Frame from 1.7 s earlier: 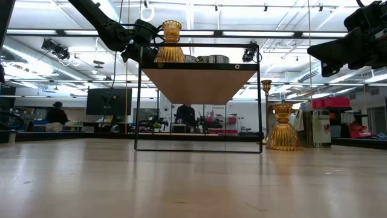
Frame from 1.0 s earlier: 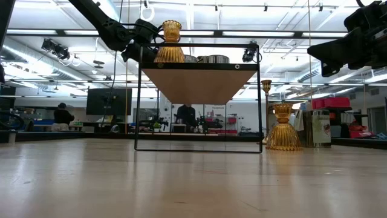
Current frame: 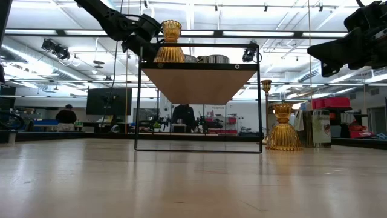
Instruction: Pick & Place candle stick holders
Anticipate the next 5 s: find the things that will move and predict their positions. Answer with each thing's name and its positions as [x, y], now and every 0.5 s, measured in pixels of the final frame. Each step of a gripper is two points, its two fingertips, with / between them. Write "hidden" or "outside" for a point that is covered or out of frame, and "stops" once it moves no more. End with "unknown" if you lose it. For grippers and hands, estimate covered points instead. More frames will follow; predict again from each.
robot's left gripper: [180, 77]/[184, 75] [169, 85]/[176, 85] [157, 97]/[163, 96] [152, 88]/[154, 88] [156, 87]/[156, 87] [156, 90]/[157, 90] [156, 85]/[156, 85] [137, 87]/[137, 87] [133, 83]/[133, 83] [121, 80]/[121, 80] [114, 79]/[114, 78]

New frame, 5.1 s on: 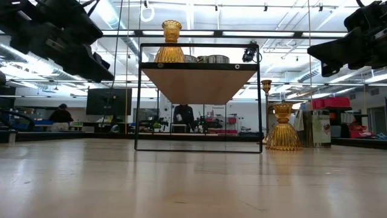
robot's left gripper: [113, 76]/[113, 76] [108, 47]/[108, 47] [95, 54]/[95, 54] [90, 44]/[90, 43] [85, 43]/[85, 43] [88, 42]/[88, 41] [89, 42]/[87, 41] [89, 38]/[88, 38] [101, 53]/[100, 53] [101, 53]/[100, 52] [92, 44]/[91, 43]

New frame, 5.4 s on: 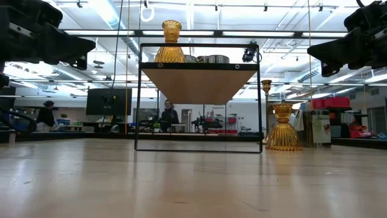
robot's right gripper: [308, 50]/[307, 51] [308, 50]/[307, 51] [308, 50]/[307, 51] [308, 50]/[307, 51] [308, 50]/[307, 51] [306, 51]/[305, 52] [305, 47]/[304, 48] [306, 23]/[305, 25] [305, 2]/[304, 4] outside outside

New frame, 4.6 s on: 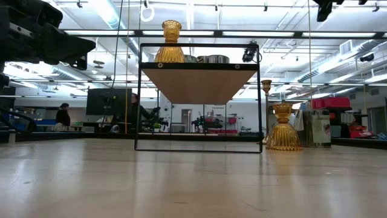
robot's right gripper: outside outside/[277, 1] [275, 24]/[276, 25] [278, 60]/[283, 63] [273, 79]/[282, 82] [268, 90]/[278, 92] [262, 96]/[274, 98] [261, 97]/[273, 98] [263, 99]/[276, 100] [259, 102]/[270, 103] [255, 108]/[266, 110]

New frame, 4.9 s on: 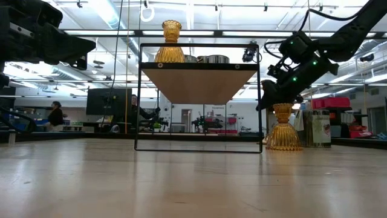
tall slender gold candlestick holder: [267, 113] [267, 113] [267, 113] [267, 113] [267, 113] [266, 108] [261, 91] [254, 65] hidden hidden hidden
robot's right gripper: [256, 109]/[267, 111] [256, 108]/[264, 110] [258, 109]/[263, 109] [259, 109]/[262, 109] [260, 109]/[261, 109] [260, 107]/[260, 107] [256, 88]/[257, 88] [250, 57]/[250, 57] [235, 52]/[235, 52] [222, 60]/[223, 60] [218, 64]/[219, 65]

